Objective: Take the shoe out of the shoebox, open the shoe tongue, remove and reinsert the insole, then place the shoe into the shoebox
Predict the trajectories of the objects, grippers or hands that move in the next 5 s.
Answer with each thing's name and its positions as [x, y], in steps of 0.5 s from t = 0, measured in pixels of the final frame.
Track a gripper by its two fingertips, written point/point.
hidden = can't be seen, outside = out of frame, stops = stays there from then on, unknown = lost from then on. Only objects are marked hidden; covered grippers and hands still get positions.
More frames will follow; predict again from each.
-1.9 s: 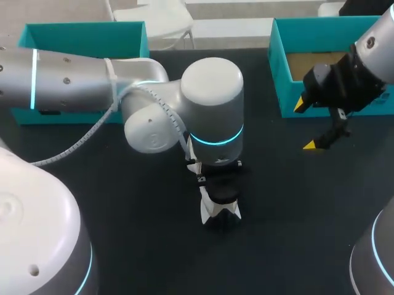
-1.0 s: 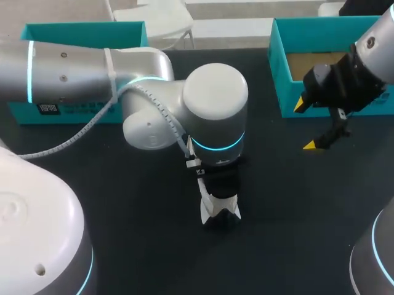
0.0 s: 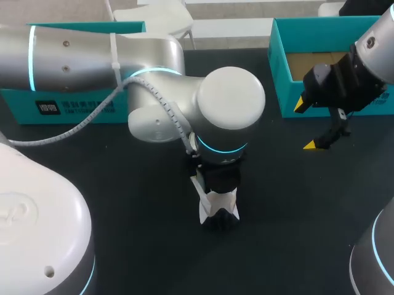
robot's left gripper: [227, 168]/[196, 176] [232, 161]/[200, 170] [225, 145]/[197, 155] [219, 151]/[205, 155] [216, 165]/[203, 168] [217, 167]/[204, 171] [214, 149]/[193, 163] [208, 141]/[187, 166] [208, 167]/[200, 199] [209, 181]/[207, 213] [221, 194]/[221, 225]

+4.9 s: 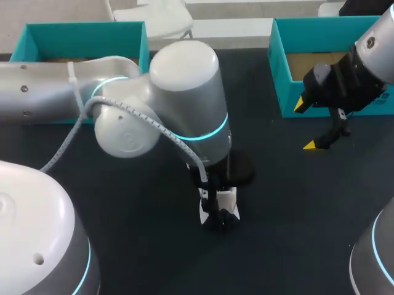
beige sneaker with black heel: [212, 178] [212, 178] [205, 178] [205, 162] [202, 132] [194, 114] [179, 96] [152, 67] [115, 47] [94, 35] [81, 28]
robot's left gripper: [219, 191]/[218, 223] [218, 198]/[221, 228] [218, 216]/[219, 226] [211, 212]/[210, 217] [194, 178]/[191, 183] [188, 159]/[185, 164] [179, 149]/[176, 154] [144, 112]/[141, 117] [96, 80]/[92, 84] [57, 65]/[52, 67] [48, 54]/[43, 56]

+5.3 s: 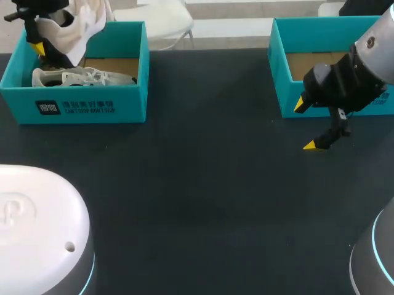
beige sneaker with black heel: [74, 23] [54, 15] [34, 8] [26, 4] [27, 8] [34, 12] [43, 16] [45, 20] [53, 22] [67, 26] [75, 37]
robot's left gripper: [48, 54]/[43, 57] [28, 45]/[23, 47] [14, 34]/[9, 37] [11, 27]/[7, 29] [6, 27]/[1, 29] outside outside outside [1, 14]/outside [21, 25]/[15, 23] [31, 38]/[25, 37]

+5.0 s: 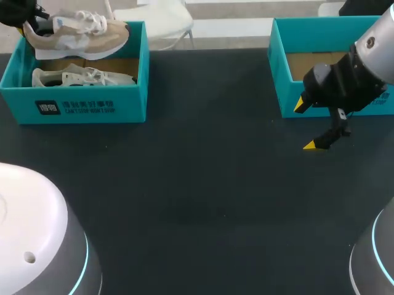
beige sneaker with black heel: [75, 37] [80, 44] [85, 51] [86, 56] stops
robot's left gripper: [31, 38]/[25, 37] [37, 48]/[32, 47] [43, 57]/[38, 55] [47, 60]/[40, 58] [53, 58]/[40, 54] [51, 46]/[38, 44] [42, 46]/[28, 44] [38, 63]/[18, 59] [40, 63]/[12, 57] [43, 73]/[15, 70] [43, 80]/[29, 79]

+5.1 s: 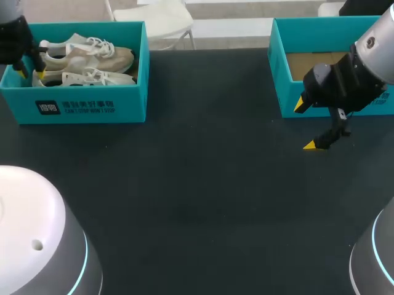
white sneaker with black N logo: [84, 85] [84, 85] [84, 85] [80, 81] [66, 61] [52, 33] [51, 35] [54, 27] [75, 50] [101, 73] [131, 97]
robot's left gripper: [41, 80]/[28, 79] [45, 86]/[26, 85] [47, 87]/[31, 86] [37, 88]/[33, 88] [19, 66]/[16, 65] outside outside outside [11, 47]/[6, 46] [40, 74]/[36, 73] [70, 93]/[66, 92]

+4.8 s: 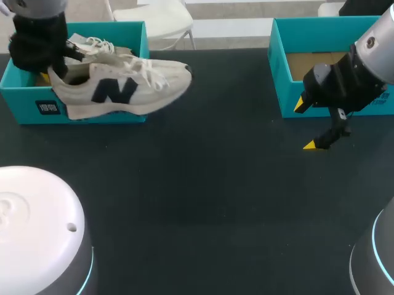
white sneaker with black N logo: [119, 87] [138, 101] [143, 100] [164, 108] [205, 129] [213, 150] [221, 170] [229, 191] [216, 192] [207, 194] [205, 196]
robot's left gripper: [58, 85]/[53, 84] [77, 96]/[72, 95] [77, 96]/[73, 94] [103, 107]/[99, 106] [138, 126]/[134, 125] [153, 146]/[148, 145] [163, 169]/[159, 168] [170, 183]/[166, 182] [159, 184]/[155, 183] [148, 188]/[144, 187] [168, 189]/[145, 183]

